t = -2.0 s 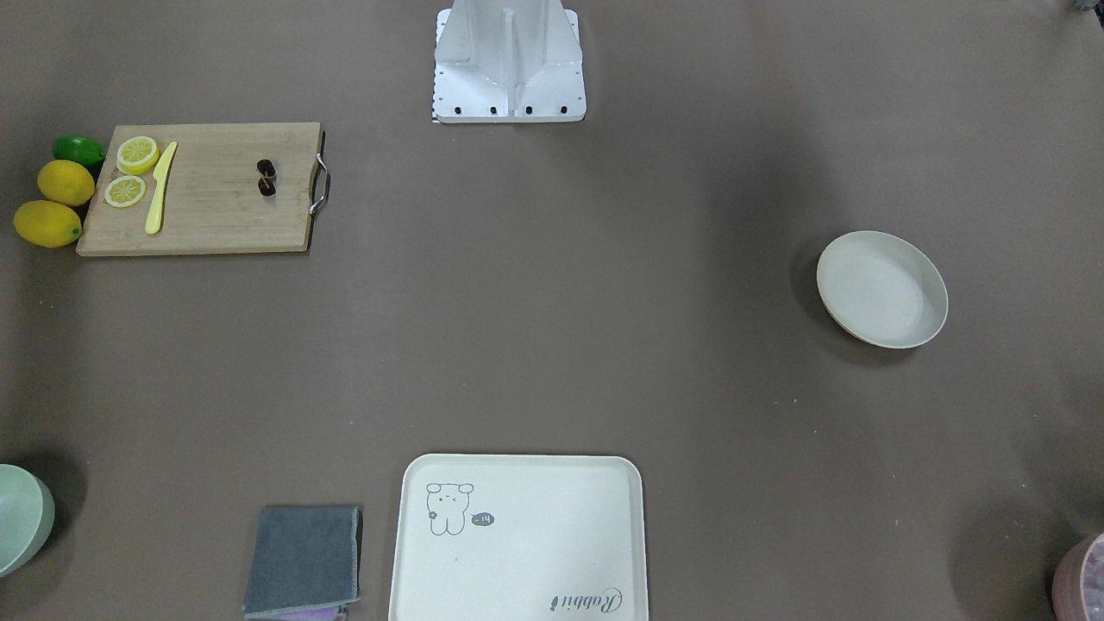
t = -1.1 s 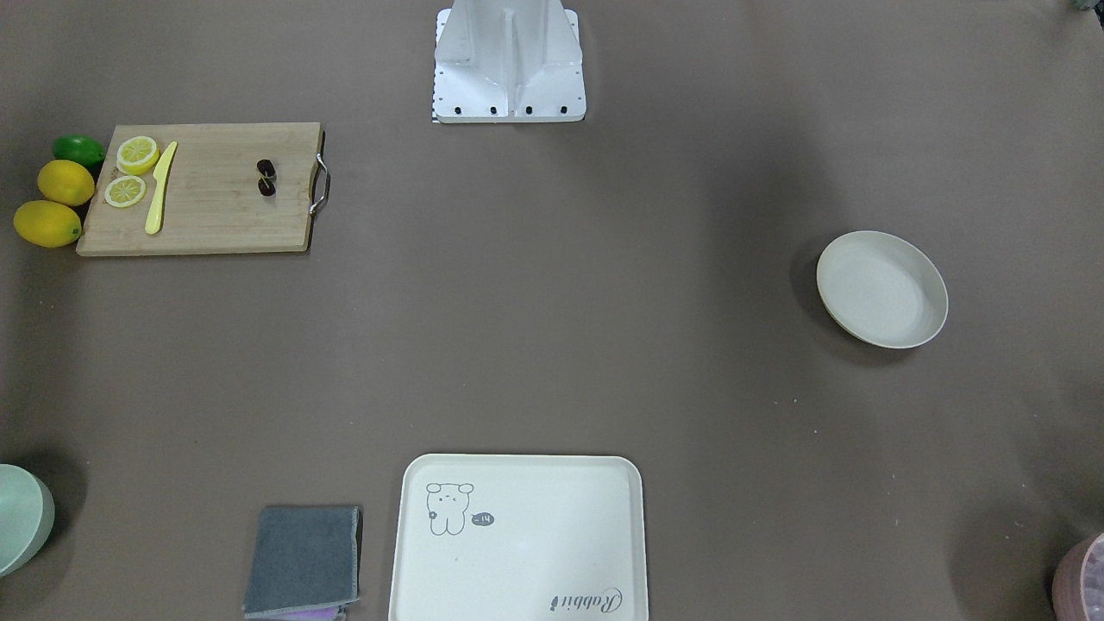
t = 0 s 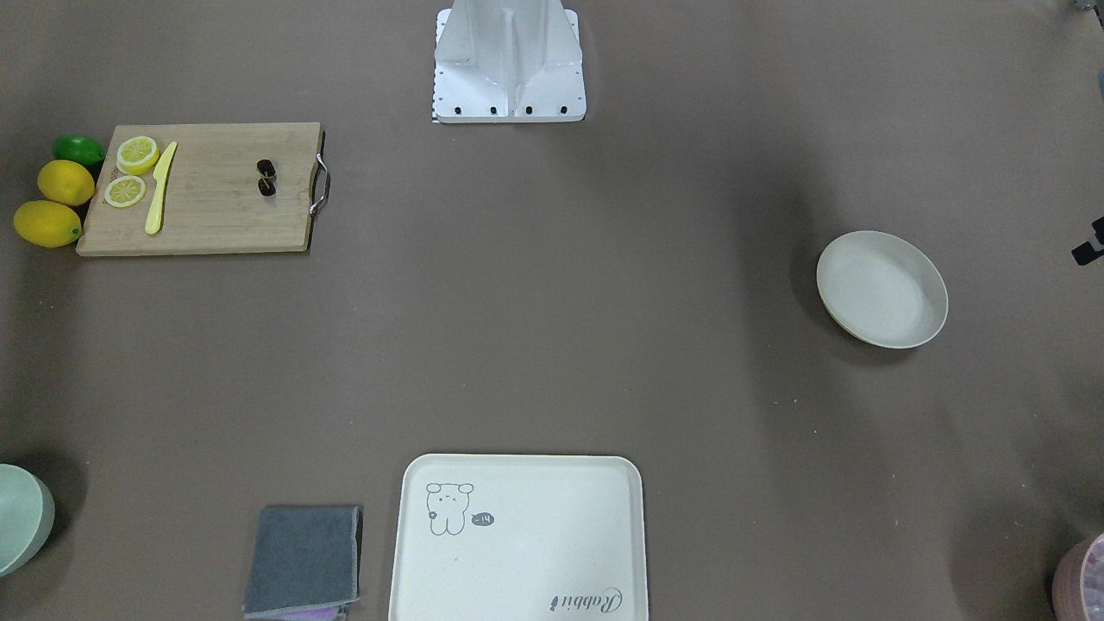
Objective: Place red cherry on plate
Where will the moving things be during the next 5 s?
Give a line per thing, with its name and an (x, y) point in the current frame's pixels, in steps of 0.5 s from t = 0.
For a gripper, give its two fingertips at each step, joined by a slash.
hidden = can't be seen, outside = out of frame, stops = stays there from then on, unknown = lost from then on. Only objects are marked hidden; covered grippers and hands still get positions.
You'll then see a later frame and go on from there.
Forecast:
round white plate: (881, 290) (881, 290) (881, 290) (881, 290) (881, 290) (881, 290) (880, 288) (874, 280) (869, 273) (854, 267) (804, 266)
robot's left gripper: outside/(1070, 256) outside/(1064, 268) (1100, 283)/(1047, 276) (1062, 303)/(1007, 297) (998, 317)/(946, 310) (977, 293)/(929, 285) (960, 286)/(915, 278) (953, 288)/(915, 280) (928, 287)/(920, 285) (910, 275)/(907, 275) (887, 260)/(885, 260)

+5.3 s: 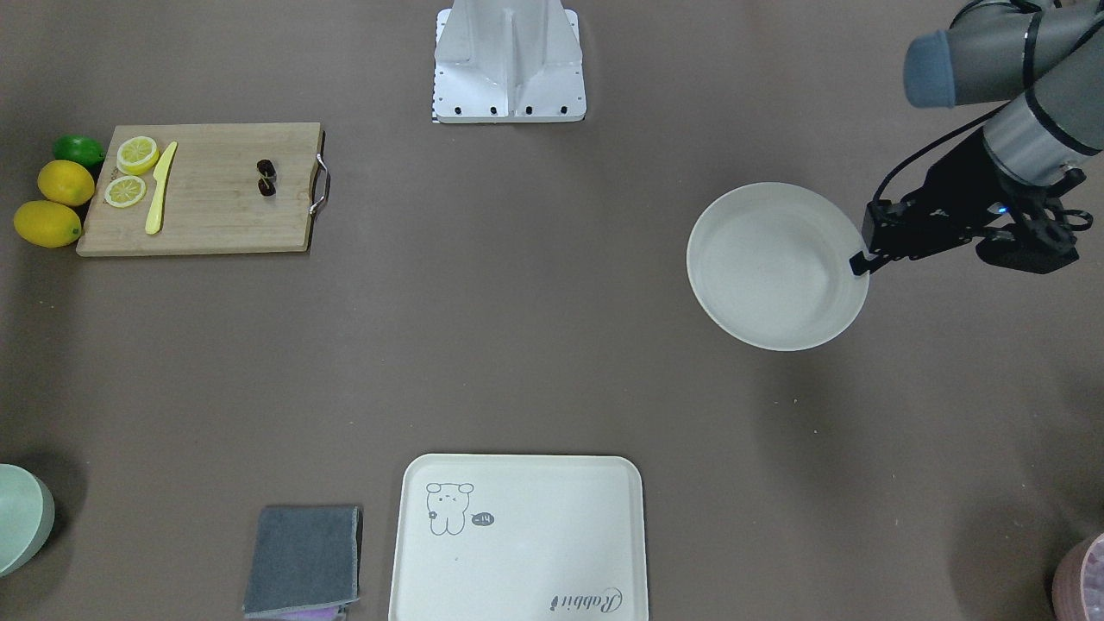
round white plate: (778, 266) (679, 280) (581, 295) (537, 291) (514, 280) (502, 274) stops
robot's left gripper: (848, 272)/(845, 271) (692, 284)/(689, 284) (633, 300)/(630, 300) (584, 297)/(581, 297) (559, 283)/(557, 283) (566, 278)/(556, 278) (619, 280)/(575, 276) (843, 280)/(790, 276) (1073, 261)/(1014, 255) outside/(1065, 191) outside/(1069, 170)

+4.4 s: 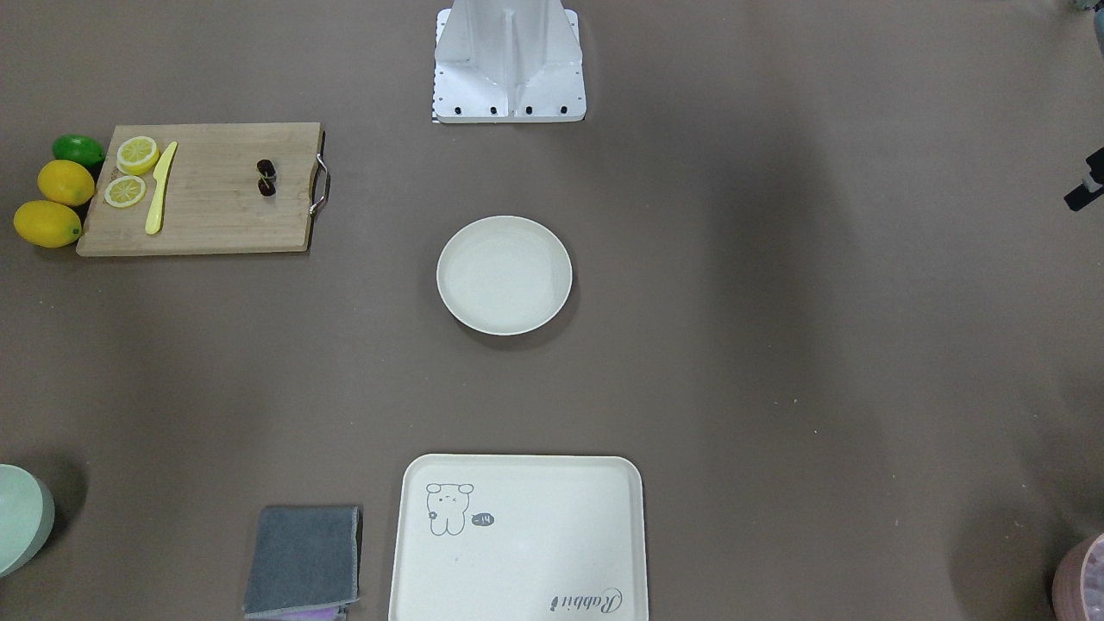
dark red cherry pair: (266, 178) (266, 178) (266, 178) (266, 178) (266, 178) (266, 178) (266, 178) (266, 178) (265, 177) (248, 171) (231, 164)
robot's left gripper: outside/(1062, 203) outside/(1071, 174) outside/(1057, 162) stops
robot's right gripper: outside outside outside (56, 231)/outside (200, 227)/(136, 239) (283, 198)/(221, 206) (298, 175)/(241, 181) (288, 171)/(239, 176) (283, 175)/(256, 178) (271, 178)/(269, 178) (240, 174)/(239, 174)

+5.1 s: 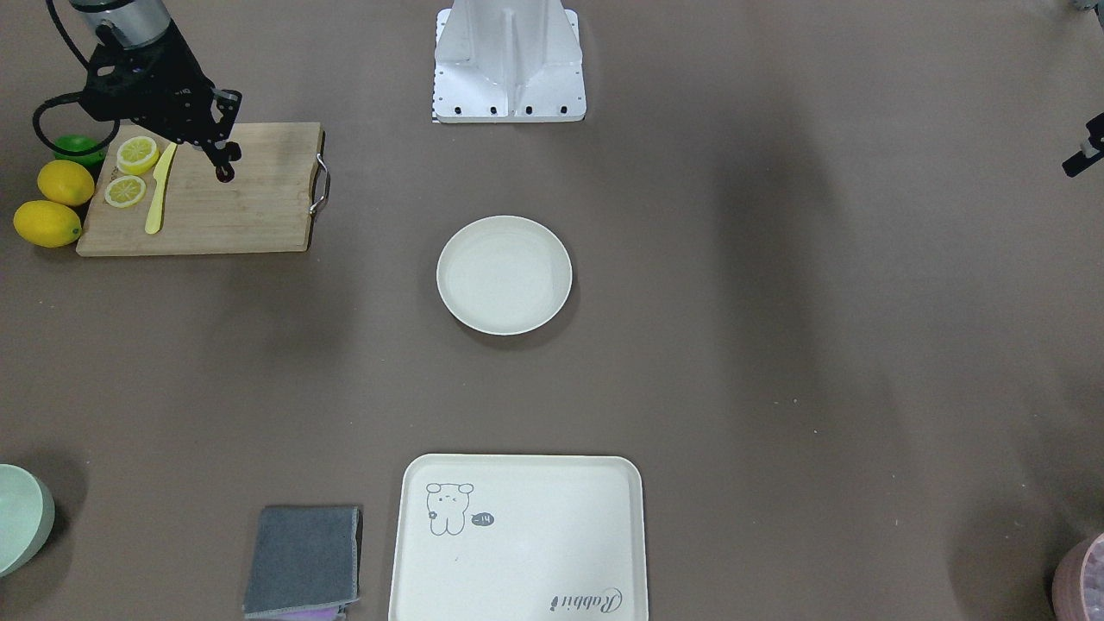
dark red cherry pair: (228, 162) (226, 136) (328, 188) (424, 236) (494, 262) (514, 274) stops
robot's left gripper: outside/(1057, 171) outside/(1058, 172) outside/(1059, 175) outside/(1060, 175) outside/(1062, 173) outside/(1063, 173) outside/(1064, 174) outside/(1064, 176) outside/(1070, 187) outside/(1080, 206) outside/(1087, 219)
robot's right gripper: (228, 165)/(226, 165) (214, 133)/(212, 133) (320, 191)/(318, 191) (446, 236)/(444, 236) (511, 263)/(509, 262) (520, 279)/(518, 279) (516, 274)/(514, 274) (523, 266)/(510, 266) (459, 245)/(391, 246) (236, 273)/(151, 282) outside

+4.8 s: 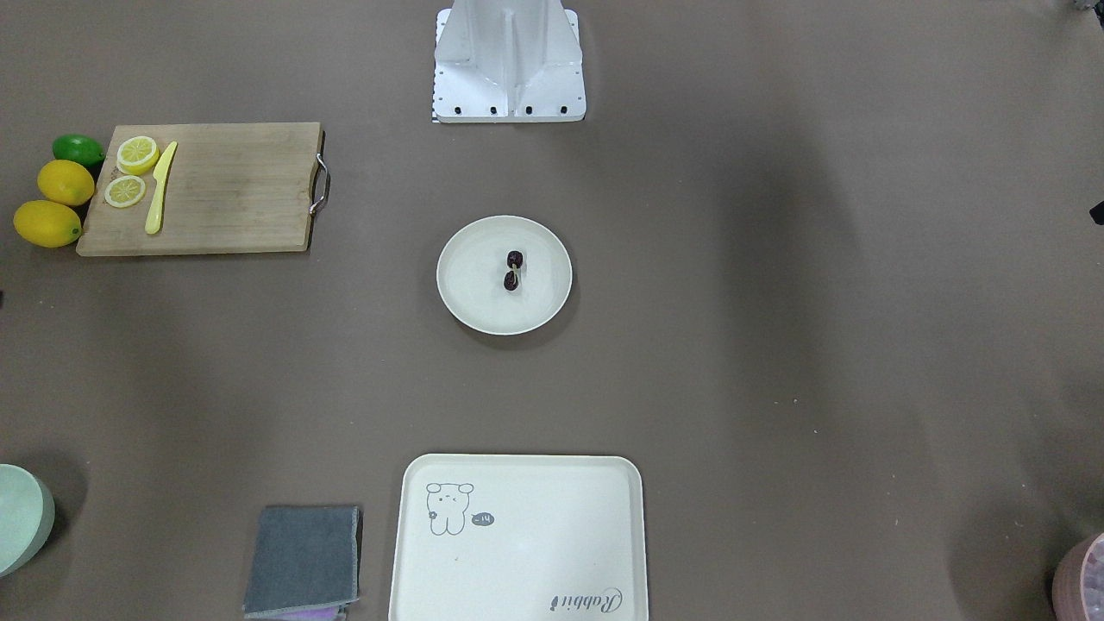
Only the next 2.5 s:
robot's left gripper: outside/(1087, 217) outside/(1087, 220) outside/(1091, 220) outside outside outside
robot's right gripper: (6, 302)/outside outside outside outside outside outside

